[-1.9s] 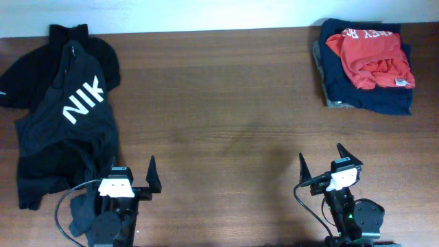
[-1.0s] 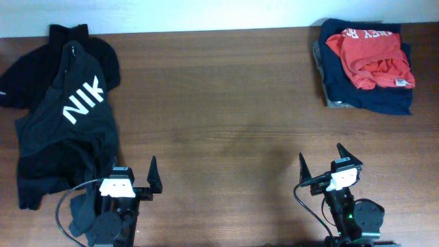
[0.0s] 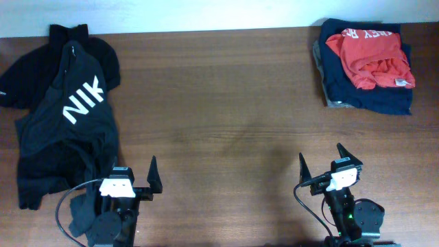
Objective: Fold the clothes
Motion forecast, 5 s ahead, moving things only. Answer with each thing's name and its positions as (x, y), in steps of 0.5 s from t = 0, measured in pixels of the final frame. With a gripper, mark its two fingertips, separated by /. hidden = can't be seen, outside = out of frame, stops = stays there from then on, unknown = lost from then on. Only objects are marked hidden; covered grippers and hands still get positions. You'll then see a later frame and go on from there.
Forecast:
dark green Nike T-shirt: (74, 130) (74, 130) (74, 130) (74, 130) (74, 130) (74, 130) (75, 131) (75, 128) (91, 124) (159, 117) (189, 121)
robot's left gripper: (116, 157)/(153, 157) (116, 157)/(153, 157) (112, 154)/(149, 154) (106, 119)/(146, 118) (124, 83)/(157, 83) (62, 108)/(89, 96) (59, 110)/(72, 104) (59, 94)/(60, 94) (77, 39)/(78, 39) (190, 43)/(191, 43) (227, 51)/(228, 52)
robot's right gripper: (301, 154)/(337, 145) (301, 154)/(337, 145) (301, 151)/(338, 137) (295, 115)/(326, 101) (282, 87)/(304, 83) (278, 95)/(298, 90) (278, 99)/(298, 94) (278, 98)/(298, 93) (278, 95)/(298, 89) (299, 84)/(320, 82) (312, 80)/(333, 80)

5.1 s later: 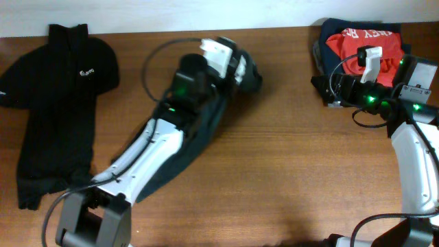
dark green Nike T-shirt: (192, 122) (199, 126) (197, 126) (197, 126) (197, 126) (198, 126) (230, 129) (235, 131) stops
robot's left gripper: (235, 60)/(242, 64) (199, 55)/(232, 65) (123, 74)/(157, 69) (130, 82)/(162, 78) (130, 83)/(162, 79) (132, 87)/(163, 82) (136, 107)/(167, 106) (145, 137)/(168, 142) (136, 139)/(159, 143) (147, 145)/(167, 150) (157, 147)/(157, 147)
robot's right gripper: (313, 79)/(334, 79) (315, 75)/(333, 75) (262, 86)/(282, 85) (253, 85)/(267, 85) (248, 84)/(260, 85) (286, 95)/(286, 95) (344, 101)/(346, 102) (344, 97)/(358, 103) stops

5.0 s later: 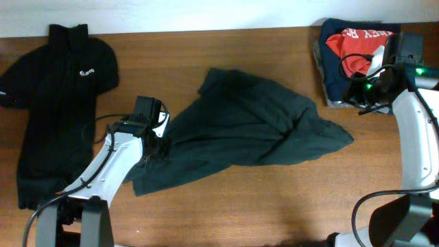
dark green Nike T-shirt: (235, 131) (226, 113) (216, 113) (207, 113) (200, 113) (200, 113) (200, 113) (200, 113) (200, 113) (200, 113) (207, 111)
robot's left gripper: (157, 147)/(157, 147) (133, 70)/(133, 70) (131, 72)/(131, 72) (110, 42)/(115, 42) (125, 91)/(159, 95) (167, 126)/(193, 139) (178, 118)/(203, 133) (157, 104)/(185, 110) (154, 106)/(183, 111) stops
robot's right gripper: (342, 94)/(357, 100) (343, 94)/(357, 99) (332, 96)/(346, 100) (304, 110)/(317, 112) (304, 112)/(317, 114) (292, 116)/(305, 116) (272, 120)/(285, 118) (245, 127)/(259, 125) (241, 123)/(258, 122) (247, 125)/(254, 124) (266, 128)/(266, 128)

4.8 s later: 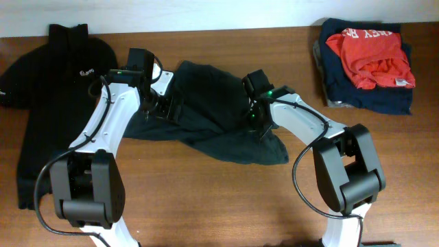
dark green Nike T-shirt: (200, 113) (217, 108) (223, 111) (224, 109) (226, 106) (223, 107) (219, 110) (215, 112) (214, 112) (213, 111) (211, 106)
robot's left gripper: (152, 107)/(181, 113) (150, 111)/(179, 115) (145, 127)/(174, 131) (139, 119)/(167, 123) (153, 120)/(153, 120) (147, 79)/(148, 79) (137, 121)/(137, 121) (135, 113)/(149, 113) (132, 126)/(154, 127) (138, 119)/(144, 120) (125, 48)/(125, 48)
robot's right gripper: (253, 127)/(253, 127) (300, 124)/(300, 124) (305, 122)/(305, 122) (305, 121)/(305, 121) (305, 122)/(306, 122) (306, 122)/(306, 122) (306, 122)/(306, 122) (297, 78)/(297, 78) (303, 76)/(312, 78) (297, 83)/(309, 85) (297, 85)/(309, 87)

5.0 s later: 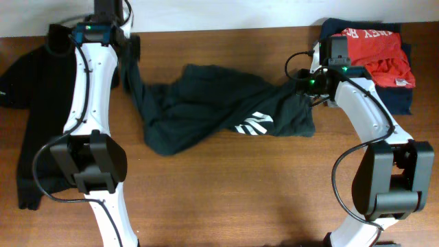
dark green Nike T-shirt: (211, 106) (206, 97) (207, 90) (204, 92) (202, 92) (203, 90) (204, 87) (207, 104) (211, 134) (219, 125) (219, 125)
robot's left gripper: (125, 48)/(125, 48) (105, 21)/(105, 21) outside outside outside (103, 1)/(103, 1) (74, 5)/(74, 5) (53, 21)/(53, 21) (90, 27)/(90, 27) (110, 48)/(144, 51) (108, 57)/(149, 54)
robot's right gripper: (297, 85)/(309, 87) (297, 86)/(309, 88) (297, 87)/(309, 89) (292, 80)/(304, 82) (275, 87)/(282, 88) (313, 60)/(313, 60) (328, 61)/(328, 61) (356, 91)/(356, 91) (344, 90)/(344, 90) (321, 83)/(321, 83) (318, 82)/(318, 83)

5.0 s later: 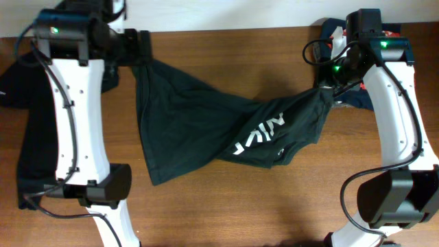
dark green Nike T-shirt: (219, 125) (219, 125) (219, 125) (219, 125) (220, 125) (224, 123) (228, 121) (218, 102) (202, 58) (206, 50) (211, 52)
robot's left gripper: (108, 57)/(149, 54) (127, 125)/(167, 121) (140, 174)/(173, 162) (149, 178)/(174, 168) (150, 182)/(174, 172) (162, 172)/(162, 172) (107, 69)/(107, 69) (70, 25)/(70, 25) outside outside outside
robot's right gripper: (318, 82)/(318, 83) (318, 82)/(318, 82) (318, 82)/(318, 82) (318, 82)/(318, 82) (318, 82)/(318, 82) (319, 84)/(320, 84) (320, 87)/(320, 87) (335, 70)/(335, 70) outside outside outside

